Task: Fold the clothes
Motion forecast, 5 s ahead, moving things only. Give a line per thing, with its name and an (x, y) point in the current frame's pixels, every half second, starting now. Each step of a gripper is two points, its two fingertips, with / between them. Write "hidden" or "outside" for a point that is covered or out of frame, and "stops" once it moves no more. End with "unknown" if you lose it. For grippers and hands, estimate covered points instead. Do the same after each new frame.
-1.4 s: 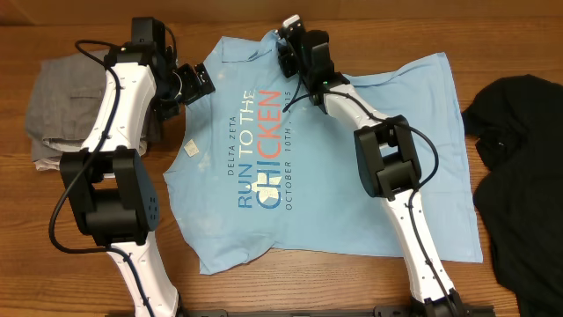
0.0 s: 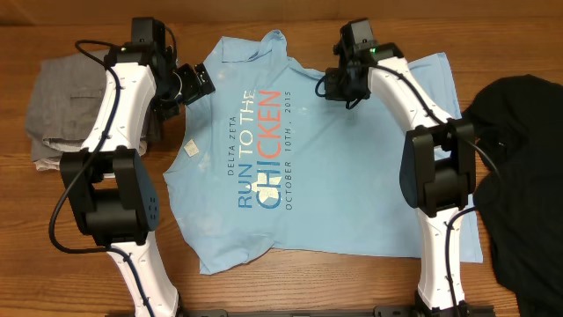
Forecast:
robot's right gripper: (333, 93)/(333, 93) (334, 84)/(334, 84) (335, 89)/(335, 89) (339, 63)/(339, 63) (353, 67)/(353, 67) (358, 80)/(358, 80) (357, 86)/(357, 86) (357, 89)/(358, 89) (352, 67)/(355, 68) (347, 52)/(369, 55) (405, 23)/(447, 36)

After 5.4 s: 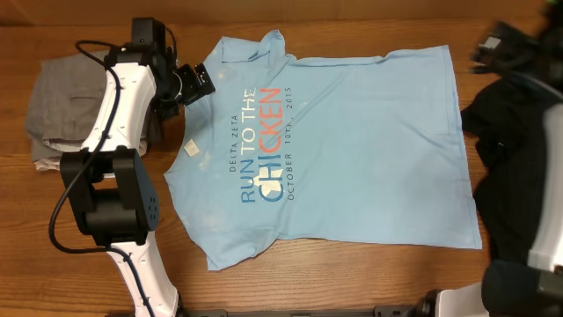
robot's left gripper: (181, 110)/(214, 90) (181, 110)/(214, 90) (185, 121)/(216, 103) (181, 132)/(217, 123) (201, 128)/(225, 122) (234, 200)/(234, 200) (231, 268)/(231, 268) (224, 271)/(248, 274) (226, 247)/(259, 255) (225, 237)/(246, 246) (230, 231)/(260, 248)
robot's right gripper: (488, 50)/(532, 79) (513, 75)/(554, 112) stops

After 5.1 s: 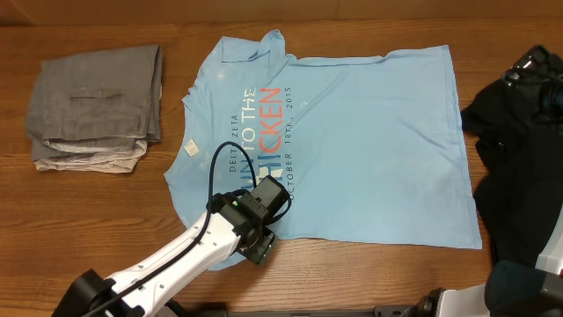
robot's left gripper: (232, 232)/(260, 248) (244, 241)/(251, 246) (239, 229)/(242, 231) (248, 197)/(255, 204) (236, 202)/(257, 223) (228, 223)/(250, 244) (226, 232)/(248, 249) (232, 238)/(245, 247) (234, 239)/(234, 239) (233, 204)/(234, 205) (226, 204)/(229, 206)

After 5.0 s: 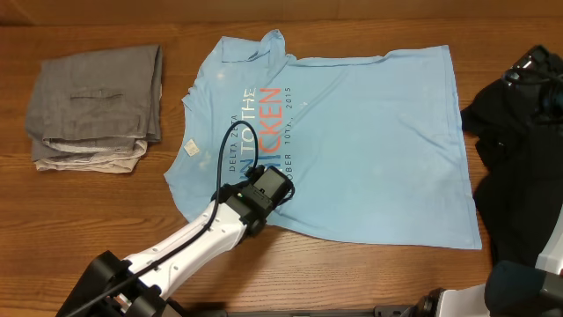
robot's left gripper: (226, 204)/(229, 206) (223, 188)/(223, 188) (200, 176)/(224, 183) (213, 187)/(241, 191) (221, 220)/(246, 220) (217, 219)/(242, 218) (218, 212)/(237, 211) (225, 216)/(227, 216) (209, 202)/(210, 201) (201, 191)/(208, 191) (185, 186)/(189, 186)

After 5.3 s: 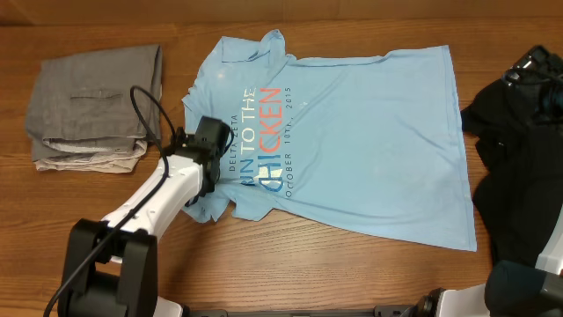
robot's left gripper: (175, 182)/(181, 182) (210, 202)/(222, 199) (206, 234)/(223, 223) (209, 233)/(224, 225) (208, 224)/(222, 215) (210, 218)/(219, 212) (212, 220)/(213, 220) (213, 239)/(213, 239) (203, 276)/(205, 275) (204, 284)/(209, 282) (260, 254)/(260, 254)

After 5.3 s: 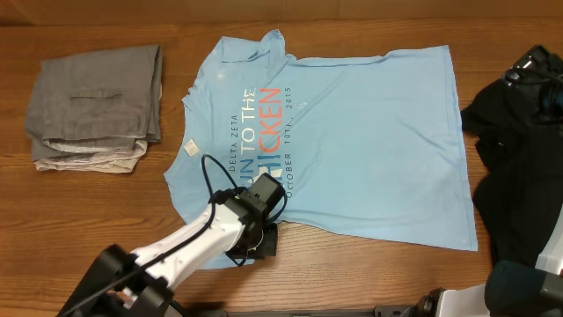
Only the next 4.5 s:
robot's left gripper: (260, 253)/(261, 253) (257, 241)/(257, 241) (248, 234)/(249, 234) (263, 253)/(263, 253) (249, 251)/(250, 251) (240, 231)/(248, 231) (214, 271)/(229, 267) (197, 277)/(219, 265) (195, 278)/(218, 264) (204, 286)/(228, 270)
robot's right gripper: (513, 75)/(554, 112) (513, 75)/(554, 112) (513, 75)/(554, 112) (513, 75)/(554, 112) (513, 75)/(553, 112) (512, 70)/(552, 107) (476, 97)/(513, 133) (433, 134)/(468, 164) (415, 145)/(451, 172) (415, 145)/(452, 173)

